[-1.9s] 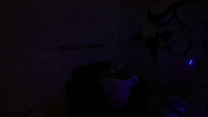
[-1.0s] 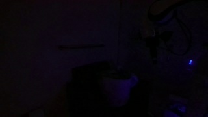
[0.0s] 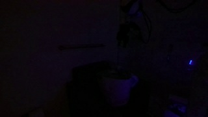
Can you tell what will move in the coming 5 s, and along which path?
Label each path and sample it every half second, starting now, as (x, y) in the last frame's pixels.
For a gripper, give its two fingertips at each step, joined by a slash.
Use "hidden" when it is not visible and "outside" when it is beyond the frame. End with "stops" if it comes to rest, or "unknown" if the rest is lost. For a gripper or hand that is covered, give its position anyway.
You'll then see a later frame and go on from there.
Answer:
gripper: (124, 47)/(119, 46) (124, 49)/(118, 46) (122, 48)/(116, 46) (115, 53)/(108, 52) (111, 63)/(104, 62) (113, 66)/(106, 65) (116, 68)/(109, 69) (125, 54)/(117, 56) (130, 57)/(122, 60) (114, 68)/(107, 67) (99, 70)/(93, 66)

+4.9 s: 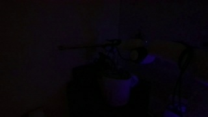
gripper: (101, 70)/(94, 67) (95, 65)/(90, 60) (98, 63)/(94, 58) (109, 59)/(105, 56) (108, 61)/(103, 58) (115, 68)/(110, 66) (119, 72)/(113, 71) (117, 74)/(111, 73) (113, 75)/(110, 75) (112, 76)/(111, 76) (110, 72)/(109, 72)

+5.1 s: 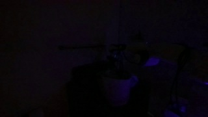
dark cloth: (110, 73) (109, 72) (108, 72) (107, 71) (105, 71) (103, 72) (99, 74) (94, 77) (86, 80) (77, 85) (72, 87)
gripper: (109, 71)/(108, 71) (107, 69)/(106, 68) (106, 68)/(105, 68) (104, 67)/(103, 66) (102, 61)/(101, 61) (100, 63)/(100, 62) (98, 71)/(98, 70) (92, 74)/(92, 74) (81, 78)/(80, 78) (68, 81)/(67, 81) (58, 84)/(57, 83)

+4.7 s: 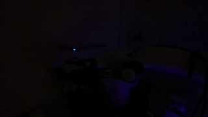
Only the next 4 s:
dark cloth: (73, 86) (72, 87) (73, 87) (76, 85) (80, 83) (81, 82) (80, 83) (78, 84) (76, 88)
gripper: (64, 83)/(63, 82) (58, 84)/(57, 83) (66, 81)/(65, 80) (72, 74)/(72, 73) (79, 72)/(79, 70) (81, 72)/(81, 68) (80, 75)/(80, 69) (77, 77)/(75, 71) (71, 86)/(66, 80)

